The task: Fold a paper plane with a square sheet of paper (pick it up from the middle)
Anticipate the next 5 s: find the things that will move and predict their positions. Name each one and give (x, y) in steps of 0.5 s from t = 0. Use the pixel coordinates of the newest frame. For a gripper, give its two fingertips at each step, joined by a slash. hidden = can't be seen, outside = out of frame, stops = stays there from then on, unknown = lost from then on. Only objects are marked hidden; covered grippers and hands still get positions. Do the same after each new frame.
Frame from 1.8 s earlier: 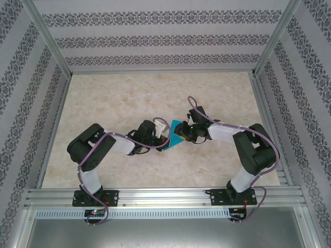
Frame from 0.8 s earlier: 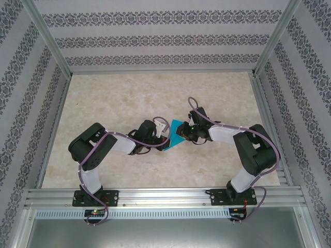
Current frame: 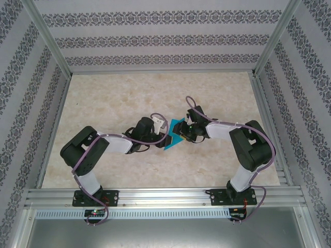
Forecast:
robot's right gripper: (174, 132)/(180, 136) (173, 132)/(180, 137) (174, 133)/(181, 137) (174, 134)/(181, 138) (174, 134)/(180, 138) (174, 135)/(181, 138) (174, 135)/(181, 139) (174, 135)/(181, 139) (174, 135)/(181, 139) (174, 130)/(181, 133) (173, 130)/(173, 130)

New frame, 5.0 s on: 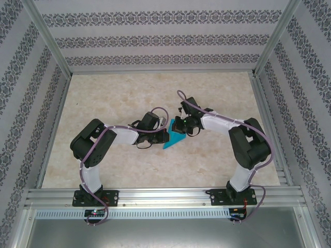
robot's right gripper: (173, 131)/(173, 131) (173, 134)/(173, 134) (178, 126)/(178, 126) (170, 133)/(170, 133) (170, 135)/(170, 135) (174, 133)/(174, 133) (172, 129)/(172, 129) (181, 125)/(181, 125) (184, 117)/(184, 117) (181, 124)/(181, 124) (184, 117)/(184, 117)

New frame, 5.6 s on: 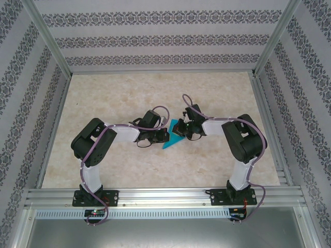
robot's left gripper: (168, 140)/(169, 140) (170, 141)/(172, 140) (169, 144)/(171, 144) (168, 145)/(169, 145) (166, 150)/(167, 150) (165, 149)/(166, 149) (168, 141)/(169, 141) (167, 145)/(168, 145) (163, 152)/(164, 152) (167, 141)/(167, 141) (165, 146)/(166, 146)

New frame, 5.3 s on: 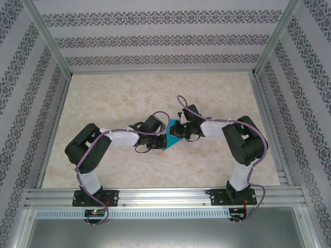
folded turquoise paper: (175, 132) (175, 132) (175, 132) (175, 132) (174, 132) (174, 131) (174, 131) (173, 129) (167, 112) (165, 107) (162, 107)
robot's left gripper: (165, 146)/(165, 146) (165, 146)/(165, 146) (165, 146)/(166, 146) (166, 146)/(166, 146) (166, 135)/(173, 134) (142, 118)/(159, 117) (131, 119)/(148, 114) (139, 124)/(153, 118) (152, 120)/(160, 113) (158, 113)/(161, 108) (159, 111)/(160, 108)
robot's right gripper: (169, 134)/(169, 134) (167, 140)/(167, 140) (172, 134)/(172, 134) (187, 118)/(187, 118) (183, 119)/(189, 123) (174, 128)/(179, 131) (169, 126)/(173, 128) (169, 126)/(169, 126) (167, 104)/(167, 104) (166, 102)/(166, 102) (166, 102)/(166, 102)

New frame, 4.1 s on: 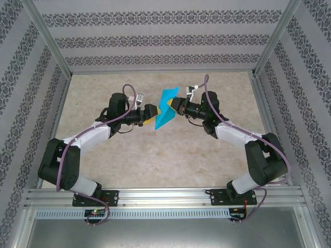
folded turquoise paper: (166, 107) (165, 106) (161, 107) (158, 107) (155, 110) (152, 117) (149, 124) (147, 128) (147, 127) (150, 129) (158, 130)
robot's left gripper: (153, 119)/(160, 112) (158, 113)/(161, 108) (159, 111)/(160, 108) (159, 111)/(159, 111) (146, 112)/(146, 112) (137, 121)/(138, 121) (149, 129)/(154, 129) (142, 114)/(150, 111) (118, 125)/(129, 119) (114, 124)/(128, 117) (118, 129)/(133, 120)
robot's right gripper: (167, 103)/(167, 103) (166, 102)/(166, 102) (166, 102)/(166, 102) (169, 103)/(171, 107) (184, 107)/(195, 114) (194, 111)/(205, 119) (195, 113)/(206, 121) (168, 124)/(175, 127) (138, 128)/(143, 129) (147, 134)/(152, 134) (163, 138)/(168, 137)

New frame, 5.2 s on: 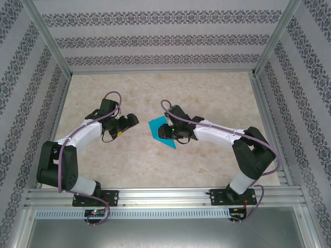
robot's left gripper: (123, 132)/(136, 123) (135, 133)/(145, 124) (146, 137)/(155, 129) (152, 137)/(159, 131) (154, 137)/(159, 131) (156, 137)/(160, 133) (161, 132)/(162, 131) (162, 132)/(162, 132) (162, 131)/(162, 131) (161, 131)/(162, 131) (159, 130)/(162, 127)
robot's right gripper: (160, 135)/(166, 135) (161, 133)/(165, 135) (163, 132)/(167, 134) (165, 132)/(167, 134) (165, 132)/(167, 134) (166, 132)/(168, 134) (165, 131)/(169, 134) (167, 134)/(175, 133) (165, 140)/(170, 135) (164, 138)/(167, 134) (164, 135)/(165, 135)

